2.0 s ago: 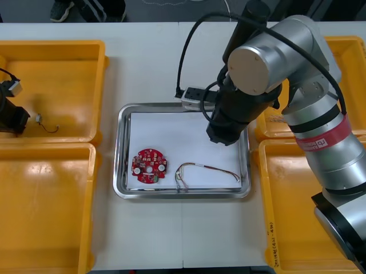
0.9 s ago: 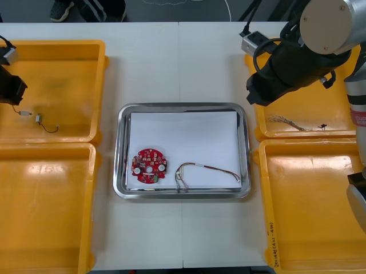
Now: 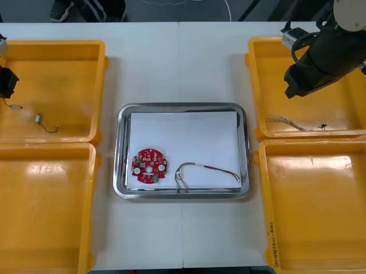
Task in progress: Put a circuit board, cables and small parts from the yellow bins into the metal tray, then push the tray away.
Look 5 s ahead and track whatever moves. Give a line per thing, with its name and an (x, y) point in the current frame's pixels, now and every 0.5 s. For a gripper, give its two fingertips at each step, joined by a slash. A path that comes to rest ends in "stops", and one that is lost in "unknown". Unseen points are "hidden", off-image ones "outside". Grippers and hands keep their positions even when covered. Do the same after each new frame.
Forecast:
small silver motor with wire: (15, 106) (18, 113) (18, 113) (18, 113) (18, 113) (18, 113) hidden hidden hidden (13, 108) hidden
twisted black-and-white cable: (296, 124) (296, 124) (296, 124) (296, 124) (296, 124) (296, 124) (296, 124) (296, 124) (296, 124) (296, 125) (301, 118)
robot's left gripper: (12, 95)/(12, 95) (19, 96)/outside (18, 92)/outside (21, 99)/(2, 97) (30, 106)/(12, 104) (30, 111)/(13, 110) (34, 116)/(17, 115) (38, 116)/(21, 115) (32, 116)/(28, 116) (28, 113)/(24, 113) (21, 95)/(17, 95)
robot's right gripper: (286, 97)/(302, 90) (294, 102)/(310, 97) (296, 106)/(308, 96) (303, 111)/(311, 98) (296, 115)/(304, 103) (294, 121)/(301, 108) (291, 125)/(298, 113) (286, 131)/(293, 119) (286, 131)/(292, 122) (289, 127)/(289, 126) (298, 117)/(298, 116)

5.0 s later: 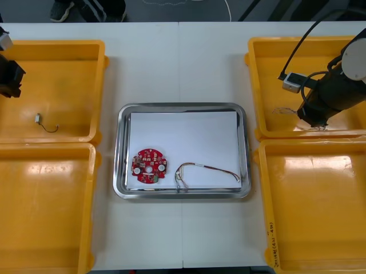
small silver motor with wire: hidden (18, 85) (63, 89) (103, 104) (134, 117) (141, 127) (141, 132) stops
twisted black-and-white cable: (301, 118) (312, 102) (316, 111) (316, 111) (316, 111) (316, 111) (315, 111) (315, 111) (312, 112) (302, 104) (295, 97)
robot's left gripper: (21, 95)/(17, 95) (33, 87)/(28, 87) (72, 89)/(67, 89) (110, 105)/(106, 105) (138, 117)/(134, 117) (145, 127)/(141, 127) (151, 132)/(137, 131) (153, 131)/(135, 129) (138, 103)/(118, 103) (108, 81)/(87, 83) (61, 82)/(40, 86)
robot's right gripper: (298, 117)/(298, 116) (309, 100)/(309, 100) (310, 108)/(310, 108) (305, 115)/(314, 103) (305, 120)/(313, 108) (306, 122)/(314, 110) (306, 122)/(315, 110) (310, 116)/(311, 114) (309, 115)/(309, 115) (305, 109)/(305, 108) (297, 104)/(297, 103)

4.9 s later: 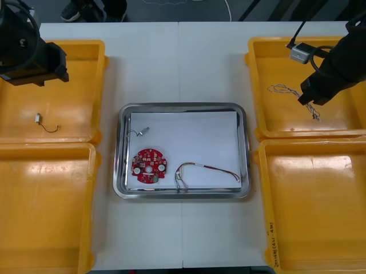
small silver motor with curved wire: (42, 122) (42, 122) (42, 122) (42, 122) (42, 122) (42, 122) (42, 122) (38, 121) (35, 121) (41, 113) (50, 103)
twisted black-and-white cable: (297, 98) (287, 93) (254, 97) (235, 108) (218, 119) (204, 128) (202, 136) (200, 140) (198, 143) stops
robot's left gripper: (69, 79)/(48, 83) (32, 92)/(11, 98) (31, 97)/(11, 101) (44, 104)/(25, 107) (48, 113)/(30, 116) (47, 117)/(30, 118) (46, 118)/(29, 120) (38, 116)/(34, 117) (38, 116)/(34, 116) (46, 100)/(41, 100) (45, 97)/(40, 97)
robot's right gripper: (299, 103)/(299, 103) (288, 100)/(288, 99) (254, 103)/(255, 103) (227, 117)/(228, 116) (218, 122)/(218, 122) (205, 128)/(205, 128) (202, 137)/(202, 137) (198, 144)/(198, 143) (195, 152)/(200, 136) (203, 149)/(208, 134) (206, 134)/(215, 119)

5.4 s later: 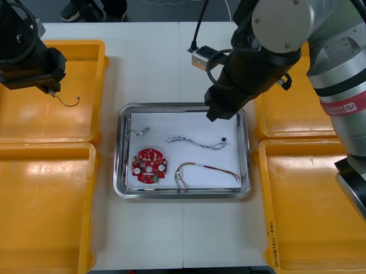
small silver motor with curved wire: (57, 95) (92, 97) (127, 103) (150, 113) (159, 120) (161, 129) (164, 134) stops
robot's left gripper: (59, 91)/(55, 92) (90, 90)/(85, 90) (130, 95)/(125, 95) (153, 109)/(149, 110) (160, 115)/(156, 115) (163, 124)/(159, 124) (168, 128)/(154, 128) (168, 126)/(150, 126) (156, 103)/(136, 104) (126, 83)/(105, 86) (94, 76)/(73, 80)
robot's right gripper: (209, 119)/(222, 108) (231, 128)/(245, 119) (265, 140)/(280, 131) (283, 152)/(301, 147) (297, 157)/(317, 156) (302, 167)/(322, 166) (307, 170)/(327, 170) stops

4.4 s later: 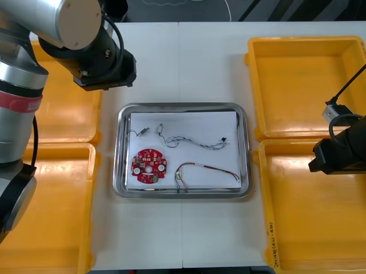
robot's left gripper: (132, 85)/(112, 88) (102, 77)/(81, 81) (65, 78)/(44, 79) (44, 96)/(23, 98) (31, 123)/(10, 124) (17, 142)/outside (14, 159)/outside (15, 169)/outside stops
robot's right gripper: (308, 170)/(328, 169) (308, 170)/(328, 170) (307, 170)/(327, 170) (307, 171)/(327, 170) (306, 172)/(326, 171) (301, 179)/(316, 170) (281, 173)/(290, 157) (250, 180)/(254, 160) (217, 186)/(218, 165) (193, 193)/(193, 171) (183, 197)/(181, 175)

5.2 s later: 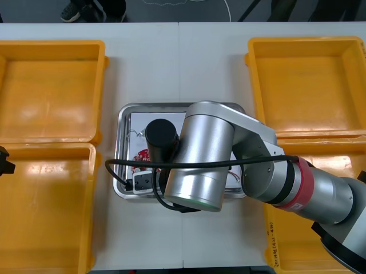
small silver motor with wire: (141, 132) (141, 132) (141, 132) (141, 132) (141, 132) (141, 132) (139, 134) (135, 138) (135, 134) (138, 123) (138, 116)
small silver motor with curved wire: hidden (164, 134) (164, 134) (164, 134) (164, 134) (164, 134) (161, 136) (157, 138) (157, 134) (159, 125) (160, 118)
twisted black-and-white cable: hidden (197, 143) (197, 143) (197, 143) (197, 143) (197, 143) (195, 143) (190, 143) (191, 139) (193, 131) (193, 124)
metal tray lined with white paper: (182, 150) (182, 150) (182, 150) (182, 150) (182, 150) (182, 150) (180, 151) (177, 152) (177, 148) (177, 139) (178, 132)
round red circuit board: (149, 166) (149, 166) (149, 166) (149, 166) (149, 166) (149, 166) (148, 168) (146, 172) (146, 167) (146, 155) (146, 147)
robot's right gripper: (183, 198)/(180, 177) (183, 201)/(181, 181) (184, 205)/(181, 185) (183, 208)/(180, 188) (183, 208)/(180, 188) (182, 206)/(180, 190) (183, 206)/(180, 191) (181, 201)/(180, 194) (181, 195)/(181, 188) (179, 186)/(179, 180) (178, 177)/(178, 172)

